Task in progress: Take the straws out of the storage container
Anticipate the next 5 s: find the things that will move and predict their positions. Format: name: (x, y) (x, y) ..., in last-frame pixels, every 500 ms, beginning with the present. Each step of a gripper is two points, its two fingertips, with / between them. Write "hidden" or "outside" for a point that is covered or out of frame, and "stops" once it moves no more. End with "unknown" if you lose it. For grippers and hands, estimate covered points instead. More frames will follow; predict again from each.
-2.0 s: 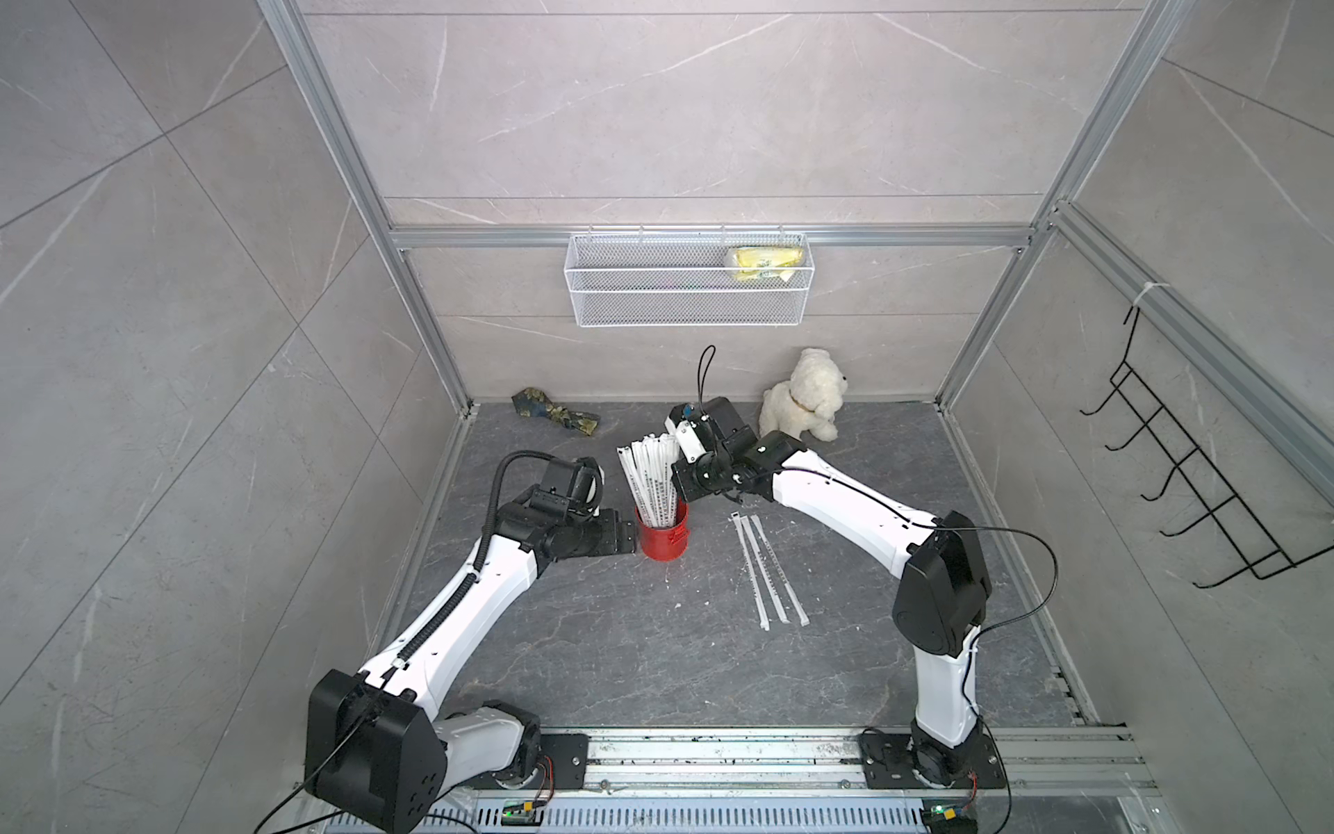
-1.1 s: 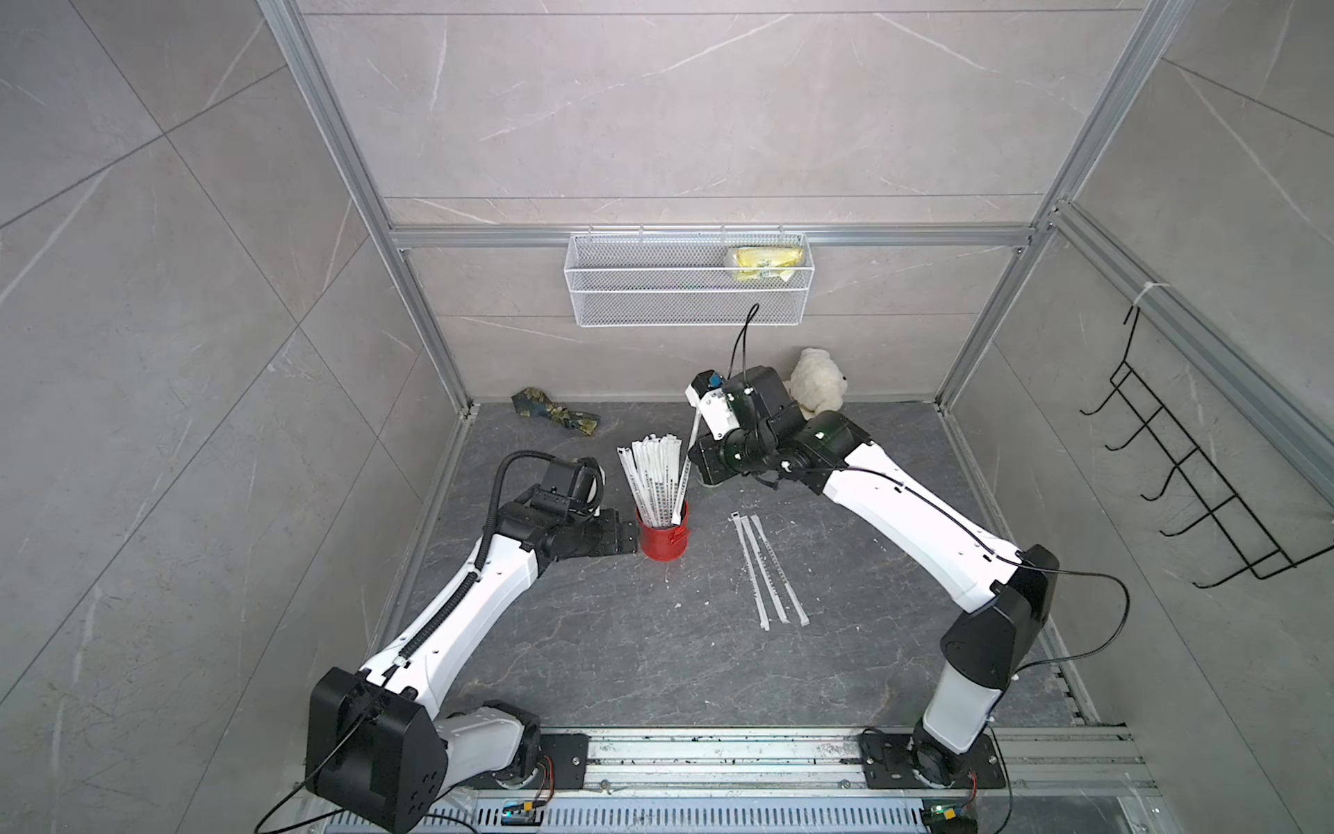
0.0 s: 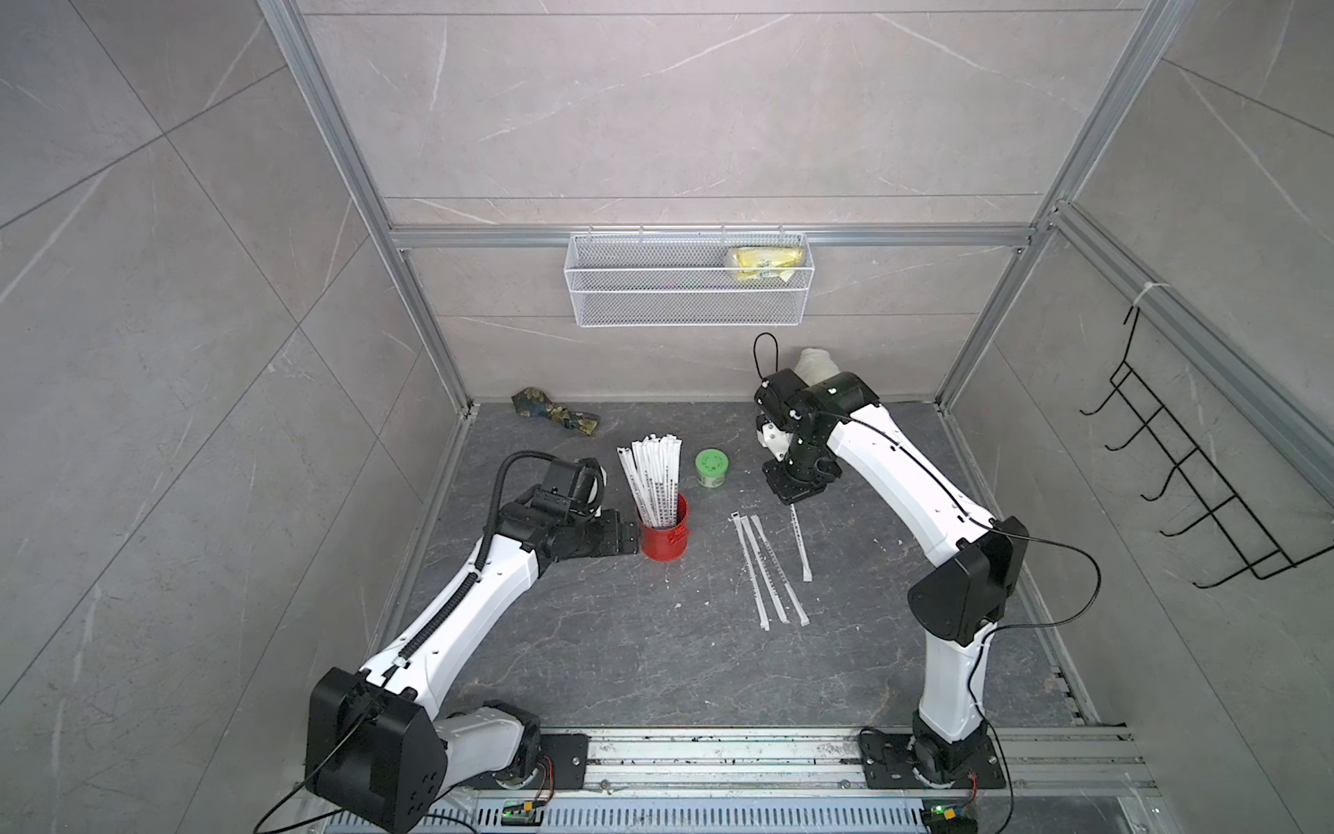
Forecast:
white paper-wrapped straw: (796, 521) (807, 558) (805, 569) stops
robot's right gripper: (789, 500)/(795, 498) (799, 534)/(805, 532) (792, 542)/(798, 540) (792, 552)/(798, 550) (788, 554)/(796, 551) (734, 521)/(749, 517) (681, 502)/(696, 498) (673, 491)/(685, 488) stops

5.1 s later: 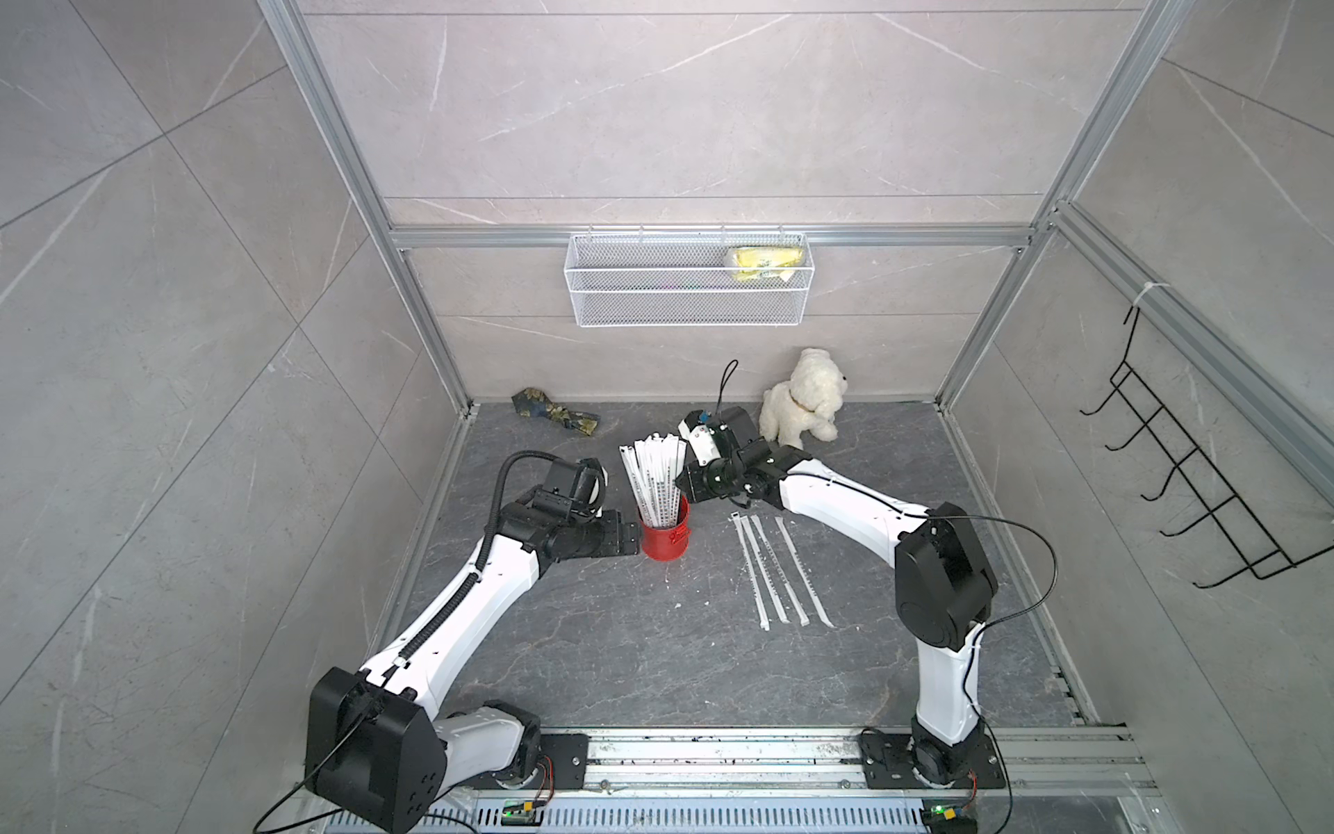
white paper-wrapped straw: (675, 484) (680, 482) (689, 473) (707, 470) (725, 468) (779, 502) (826, 550) (833, 572) stops
robot's right gripper: (676, 484)/(679, 483) (683, 485)/(686, 484) (688, 472)/(692, 471) (696, 470)/(700, 469) (714, 454)/(717, 453) (782, 473)/(787, 471) (824, 529)/(829, 527) (822, 546)/(828, 545) (819, 548)/(825, 547) (817, 550)/(824, 549) (787, 531)/(800, 530)

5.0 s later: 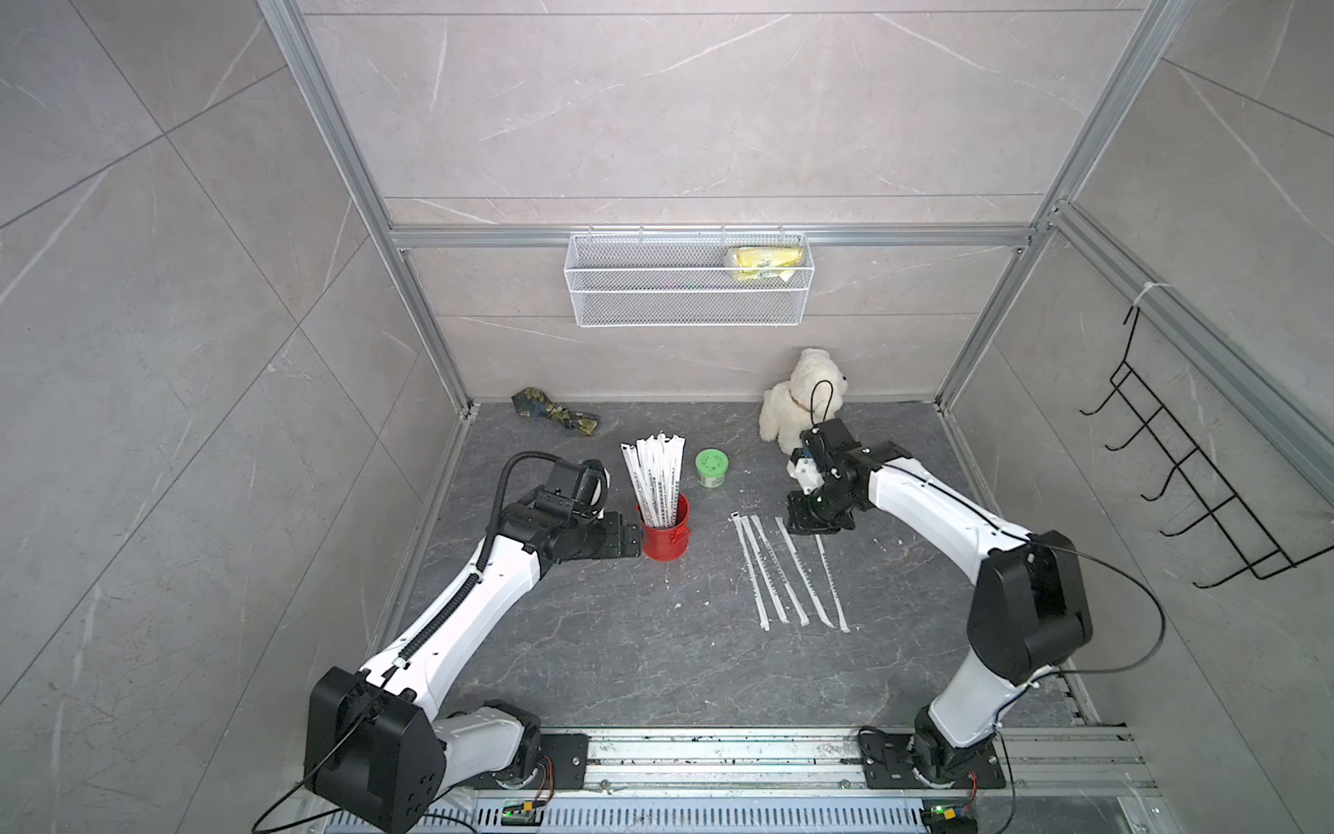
robot's right gripper: (787, 531)/(800, 530) (720, 496)/(733, 494) (693, 479)/(705, 477) (680, 483)/(691, 481) (675, 485)/(684, 483) (672, 475)/(680, 474) (674, 476)/(678, 475) (673, 477)/(680, 475) (676, 478)/(679, 477) stops

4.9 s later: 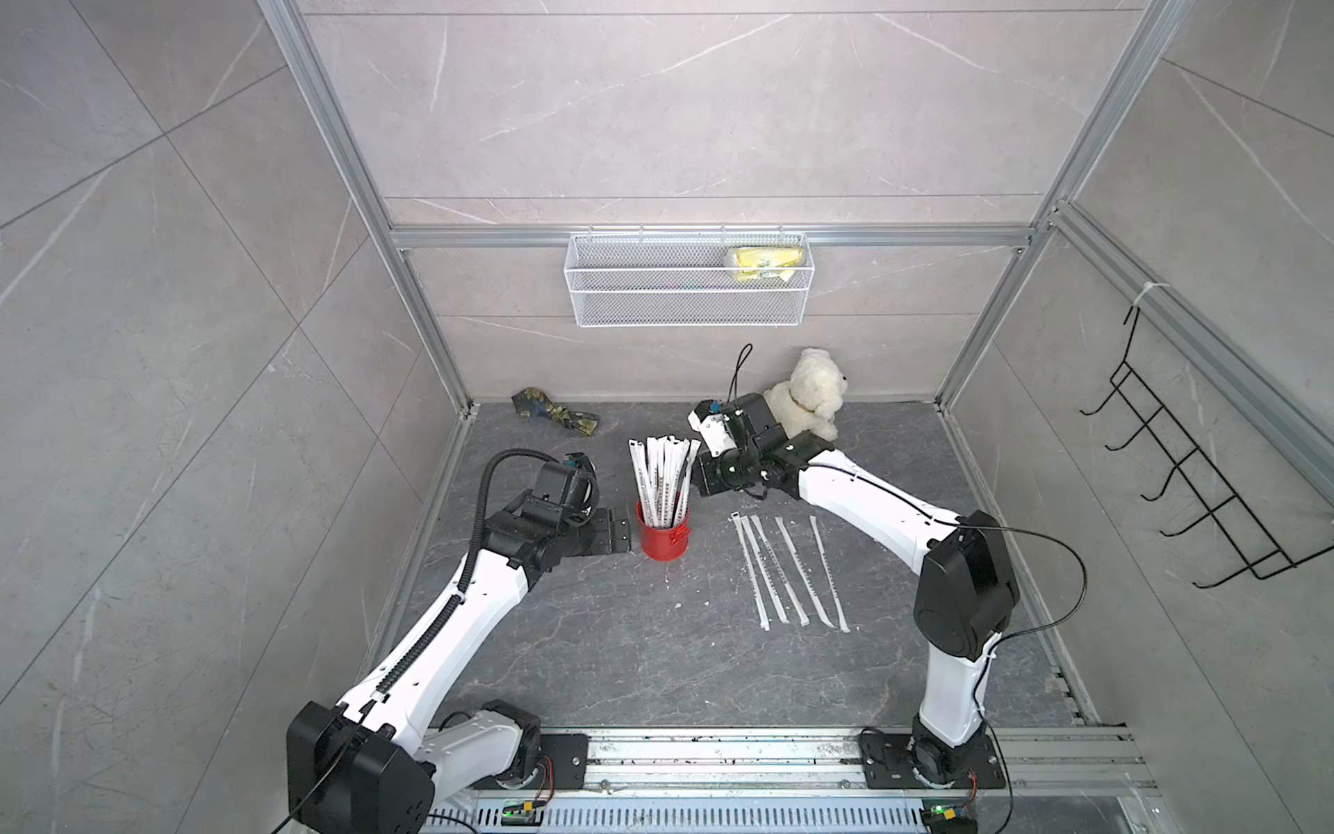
white paper-wrapped straw: (682, 488) (679, 483) (675, 468) (677, 455) (678, 436) (685, 414) (722, 404) (782, 468) (812, 509) (836, 546) (855, 574)
robot's right gripper: (686, 478)/(690, 477) (682, 472)/(686, 471) (678, 454)/(682, 453) (679, 441)/(683, 440) (679, 422)/(683, 421) (686, 399)/(690, 398) (722, 383)/(726, 381) (780, 447)/(783, 446) (842, 507)/(846, 506) (845, 531)/(849, 530) (845, 539)/(850, 539)

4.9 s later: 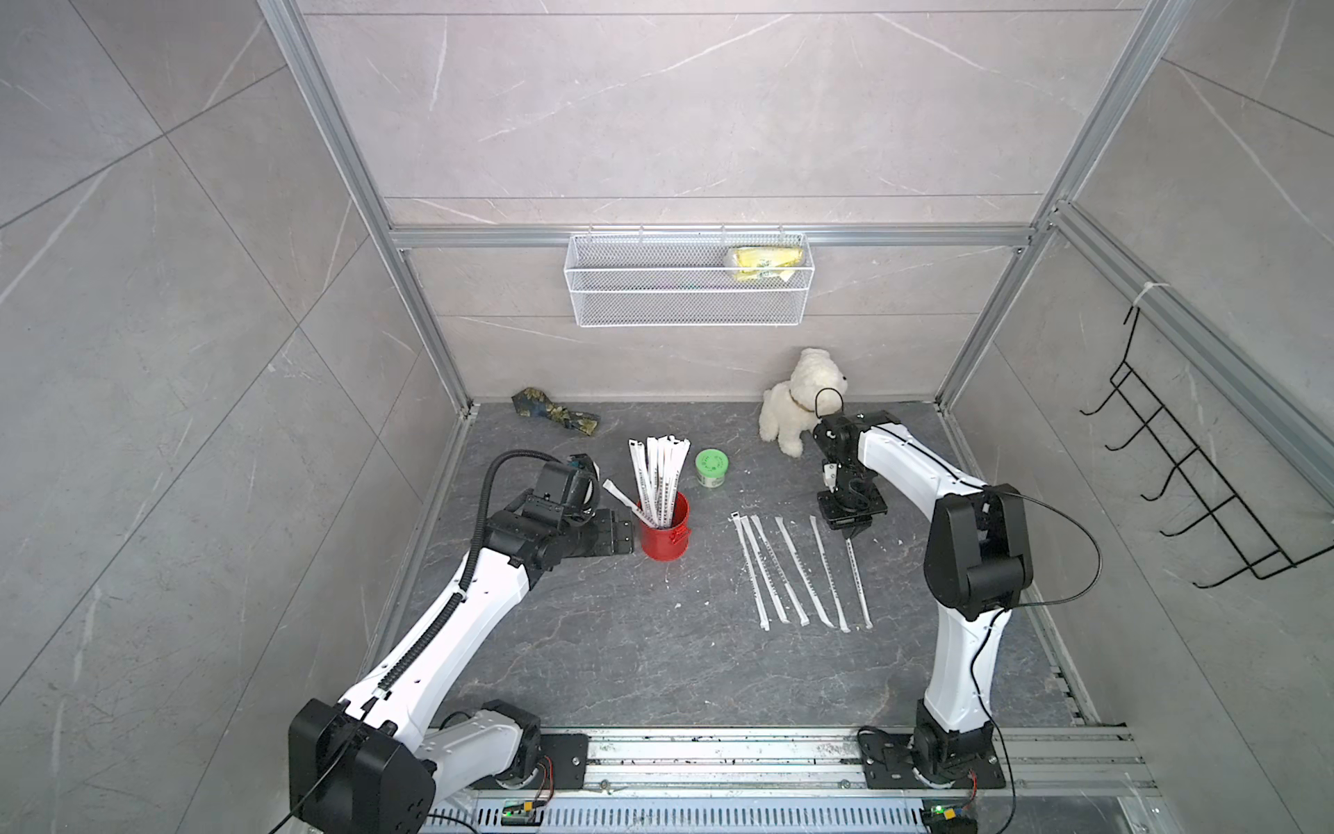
robot's left gripper: (583, 533)/(635, 529) (583, 533)/(635, 529) (583, 533)/(635, 529) (583, 533)/(634, 529) (540, 522)/(597, 513) (498, 524)/(557, 505) stops
robot's right gripper: (846, 537)/(850, 536) (841, 544)/(848, 543) (837, 548)/(846, 547) (796, 521)/(812, 521) (683, 533)/(702, 522) (628, 518)/(650, 499) (616, 511)/(633, 496) (621, 517)/(633, 505) (628, 511)/(632, 507) (630, 510)/(633, 507) (634, 500)/(636, 497)

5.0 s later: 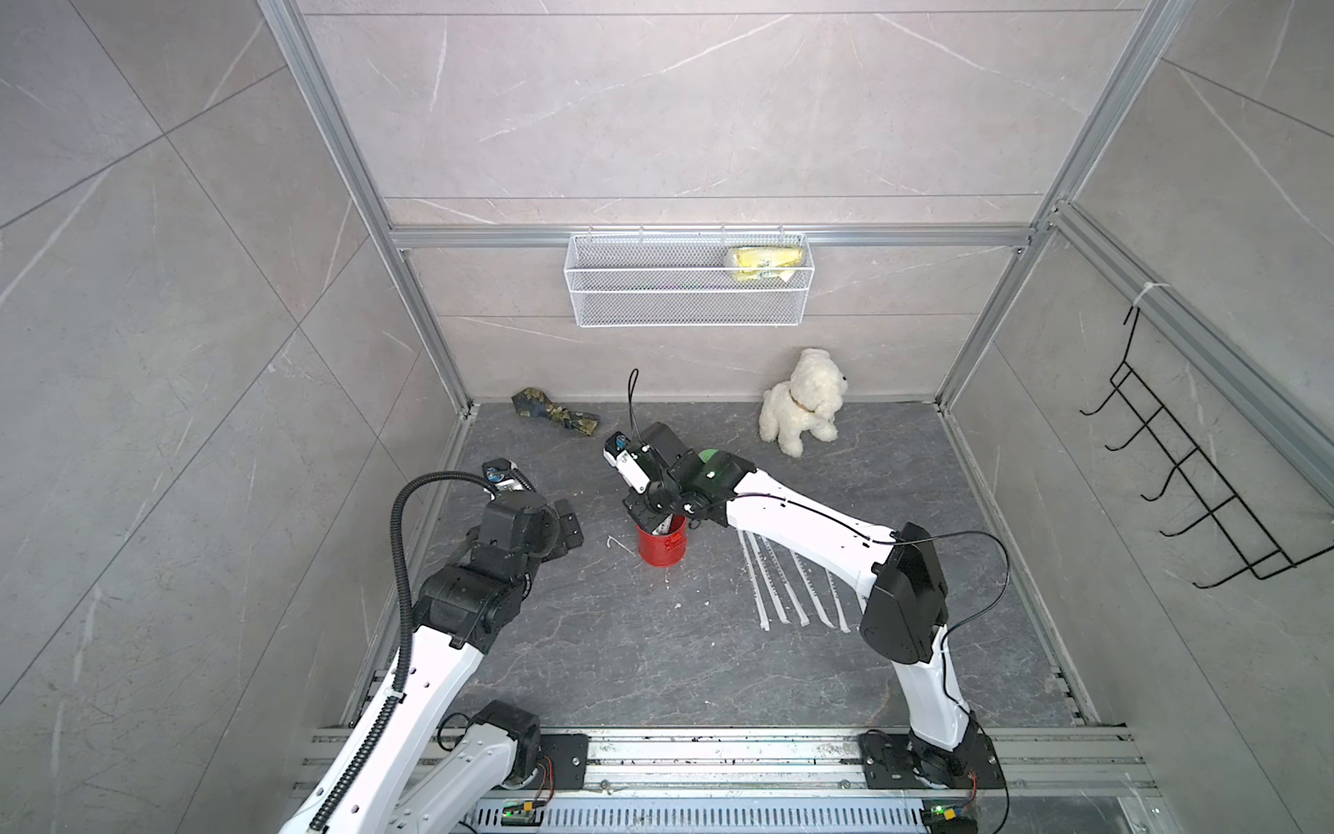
white paper-wrapped straw: (646, 505) (655, 499) (666, 489) (732, 471) (827, 506) (879, 551) (887, 569) stops
robot's left gripper: (506, 526)/(564, 507) (509, 526)/(567, 508) (512, 526)/(569, 508) (523, 528)/(579, 511) (539, 531)/(593, 517) stops
robot's right gripper: (634, 500)/(636, 497) (643, 491)/(645, 489) (659, 474)/(661, 471) (710, 447)/(713, 446) (826, 474)/(829, 473) (877, 527)/(881, 527) (880, 539)/(884, 538) (873, 543)/(878, 543) (867, 541)/(873, 541) stops

